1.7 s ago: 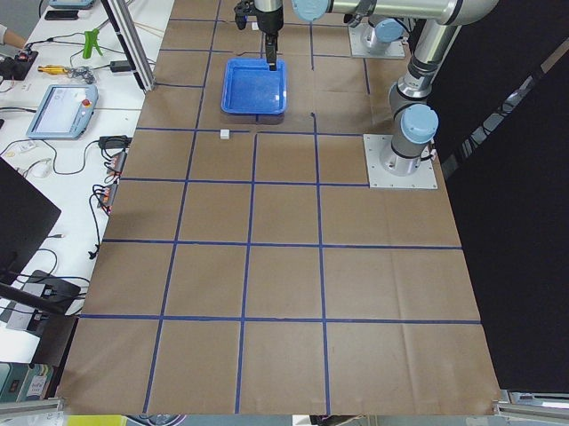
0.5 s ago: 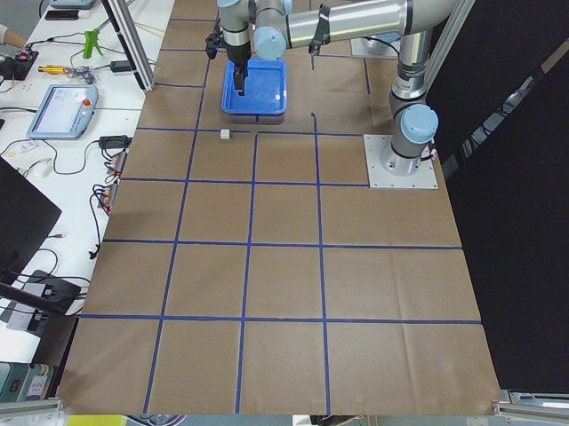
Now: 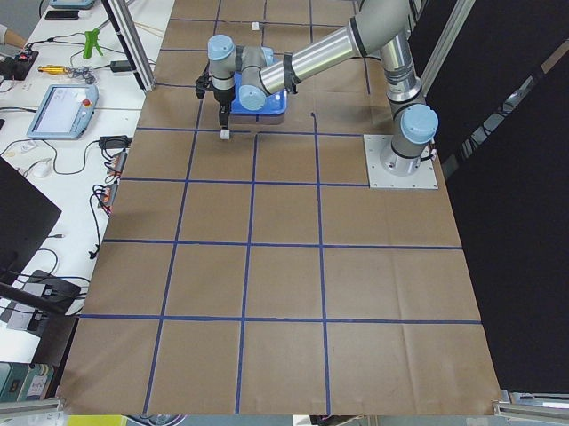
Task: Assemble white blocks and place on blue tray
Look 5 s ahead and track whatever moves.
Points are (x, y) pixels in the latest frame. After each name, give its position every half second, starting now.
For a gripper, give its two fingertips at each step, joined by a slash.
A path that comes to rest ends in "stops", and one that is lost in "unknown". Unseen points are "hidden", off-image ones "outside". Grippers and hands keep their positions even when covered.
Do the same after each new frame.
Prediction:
white block: (225, 134) (225, 134) (225, 130) (224, 125) (224, 121) (237, 97) (247, 91) (257, 85) (260, 87) (263, 88) (264, 89)
robot's left gripper: (226, 127)/(229, 111) (228, 142)/(230, 127) (227, 142)/(230, 127) (227, 139)/(228, 132) (227, 130)/(229, 124) (235, 99)/(241, 96) (247, 86)/(255, 86) (254, 89)/(262, 90) (260, 90)/(267, 91) stops
robot's right gripper: outside outside outside outside outside outside (256, 3)/(238, 3) (258, 18)/(241, 17) (261, 23)/(244, 23) (264, 26)/(247, 26) (263, 27)/(251, 28)

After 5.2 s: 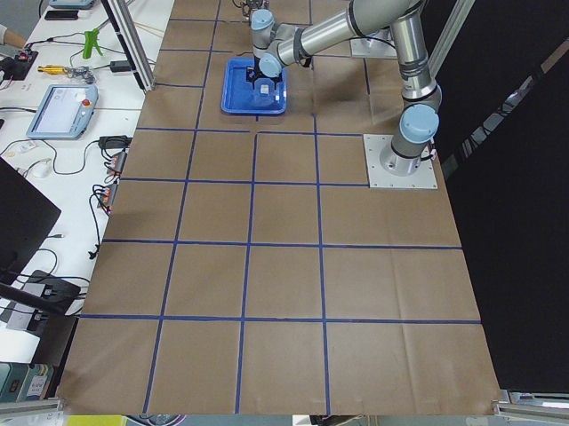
white block: hidden (255, 26) (255, 25) (254, 25) (254, 27) (255, 44) (256, 61) (259, 69) (262, 74) (265, 78) (263, 79)
robot's left gripper: (256, 89)/(274, 89) (256, 69)/(278, 68) (271, 49)/(295, 44) (278, 49)/(302, 40) (268, 56)/(282, 42) (265, 58)/(270, 41) (269, 58)/(271, 41) stops
robot's right gripper: (263, 27)/(251, 27) (260, 27)/(253, 27) (258, 21)/(251, 21) (255, 14)/(248, 14) (258, 29)/(251, 29) (257, 47)/(249, 46) (259, 65)/(252, 63) (268, 75)/(260, 73) (269, 78)/(262, 77) stops

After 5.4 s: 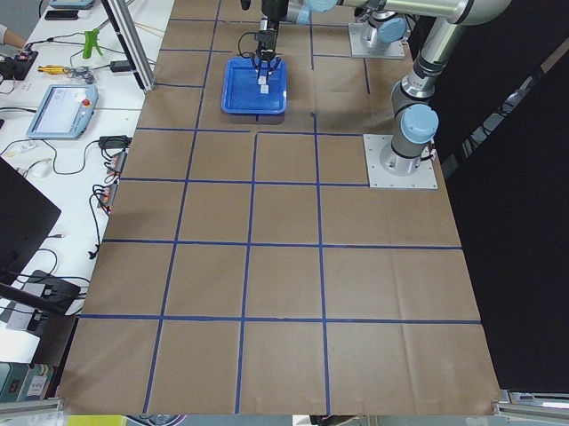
robot's right gripper: (267, 82)/(260, 81) (269, 85)/(262, 83) (270, 85)/(262, 84) (270, 86)/(263, 85) (270, 86)/(263, 85) (270, 86)/(263, 85) (271, 86)/(262, 85) (272, 86)/(261, 84) (272, 83)/(257, 81) (266, 70)/(247, 67) (263, 48)/(244, 46)

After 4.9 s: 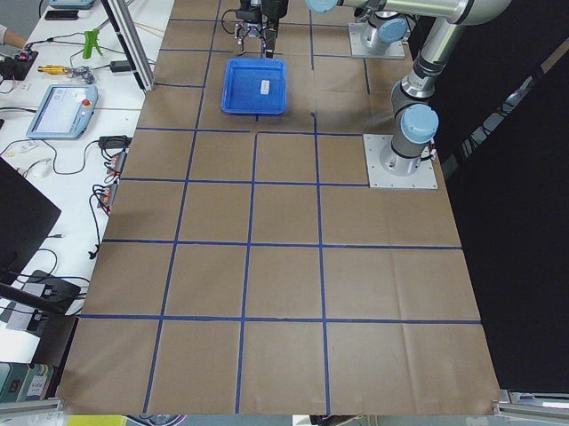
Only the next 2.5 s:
robot's right gripper: (263, 54)/(244, 52) (261, 27)/(244, 22) (255, 2)/outside outside outside outside

